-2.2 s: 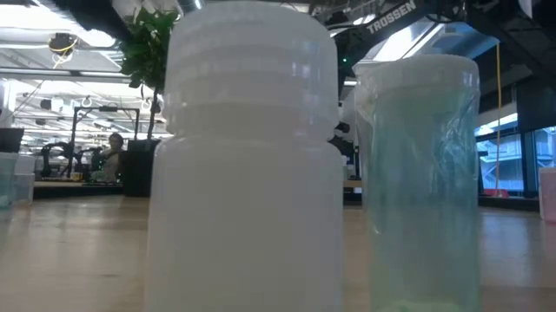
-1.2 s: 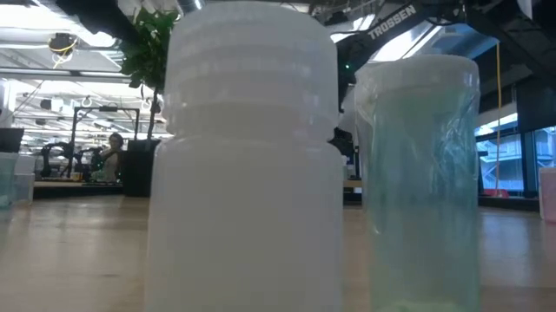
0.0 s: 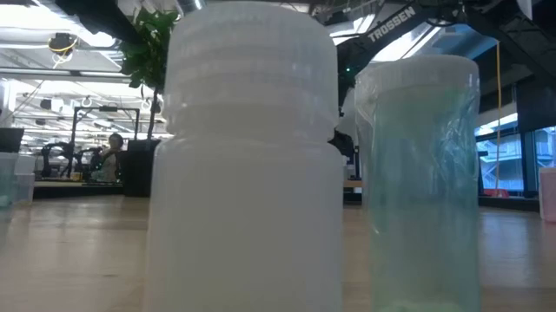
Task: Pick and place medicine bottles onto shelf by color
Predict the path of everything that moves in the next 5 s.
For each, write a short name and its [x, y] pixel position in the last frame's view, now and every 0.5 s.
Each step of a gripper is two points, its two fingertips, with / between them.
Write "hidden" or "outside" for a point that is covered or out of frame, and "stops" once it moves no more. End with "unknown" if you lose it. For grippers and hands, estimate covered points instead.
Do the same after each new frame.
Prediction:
robot's left gripper: [142, 42]/[142, 42] [142, 42]/[142, 42] [142, 42]/[142, 42] [141, 42]/[141, 42] [125, 39]/[125, 39] [68, 46]/[68, 46] [67, 48]/[67, 48] [51, 62]/[51, 62] [16, 107]/[16, 107] stops
robot's right gripper: [304, 168]/[315, 168] [302, 167]/[317, 168] [300, 160]/[314, 161] [293, 127]/[307, 130] [270, 77]/[280, 81] [269, 32]/[273, 43] outside/[298, 4] outside outside outside/[287, 5] outside/[285, 3]

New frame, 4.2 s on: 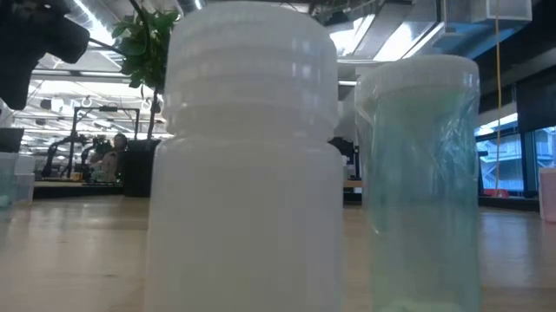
small teal medicine bottle with white cap: [4, 180] [4, 180] [4, 180] [4, 180] [4, 180] [4, 180] [4, 180] [37, 193] [45, 197] stops
robot's left gripper: [16, 107]/[16, 107] [16, 107]/[16, 107] [17, 107]/[17, 107] [23, 107]/[23, 107] outside/[20, 103] outside/[35, 120] outside/[35, 143] outside/[35, 155] [19, 156]/[58, 149] outside/[6, 149] [20, 144]/outside
robot's right gripper: outside outside/[286, 4] stops

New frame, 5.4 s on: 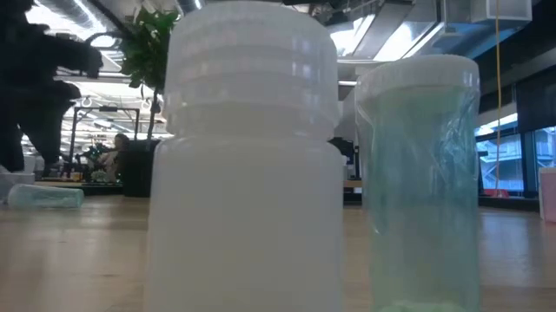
small teal medicine bottle with white cap: [45, 197] [45, 197] [45, 197] [45, 197] [45, 197] [43, 197] [42, 198] [60, 192] [101, 169] hidden hidden
robot's left gripper: [53, 163]/[17, 171] [65, 181]/[36, 199] [69, 192]/[42, 213] [70, 193]/[44, 213] [65, 196]/[39, 215] [61, 201]/[33, 218] [55, 207]/[40, 216] [65, 205]/[59, 209] [129, 168]/[124, 168] [200, 164]/[198, 165] [243, 189]/[241, 191]
robot's right gripper: outside/[284, 1] outside/[284, 1] outside/[284, 1] outside/[284, 1] outside/[284, 1] outside/[284, 1] outside/[284, 1] outside/[284, 1] outside outside outside

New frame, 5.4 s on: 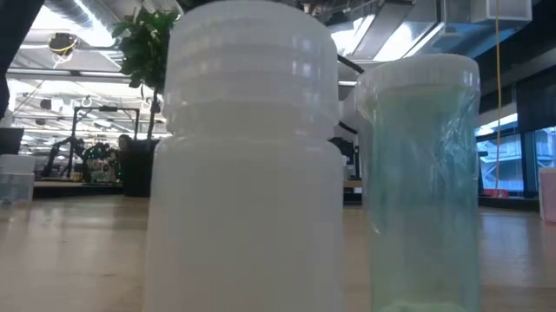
robot's left gripper: [244, 207]/[241, 210] [262, 206]/[259, 208] [270, 204]/[268, 206] [267, 205]/[266, 207] [270, 203]/[266, 208] [259, 164]/[255, 166] [216, 127]/[213, 122] [218, 170]/[216, 169] [226, 186]/[226, 186] [230, 191]/[229, 194] [236, 191]/[234, 194]
robot's right gripper: outside [341, 1]/[336, 20] [340, 0]/[335, 19] [340, 0]/[335, 19] outside/[335, 19] outside/[332, 16] stops

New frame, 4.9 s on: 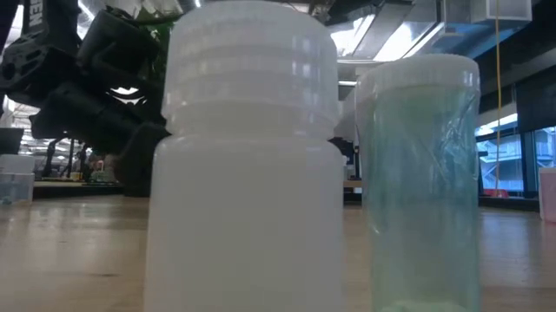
robot's left gripper: [235, 190]/[234, 193] [238, 190]/[236, 193] [243, 200]/[241, 204] [247, 208]/[247, 212] [249, 206]/[249, 209] [249, 206]/[249, 208] [252, 190]/[252, 189] [226, 129]/[225, 126] [214, 77]/[213, 74] [220, 76]/[219, 75] [214, 99]/[211, 99]

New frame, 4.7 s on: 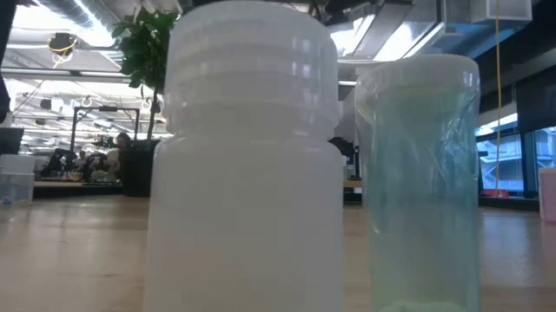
robot's left gripper: [225, 83]/[224, 82] [198, 118]/[194, 117] [202, 156]/[196, 156] [211, 171]/[204, 172] [213, 153]/[206, 154] [237, 131]/[233, 131] [249, 116]/[247, 117] [239, 125]/[239, 125] [222, 130]/[221, 130] [215, 135]/[214, 135] [218, 134]/[217, 134]
robot's right gripper: outside/[328, 12] [338, 2]/[333, 19] [350, 5]/[345, 22] stops

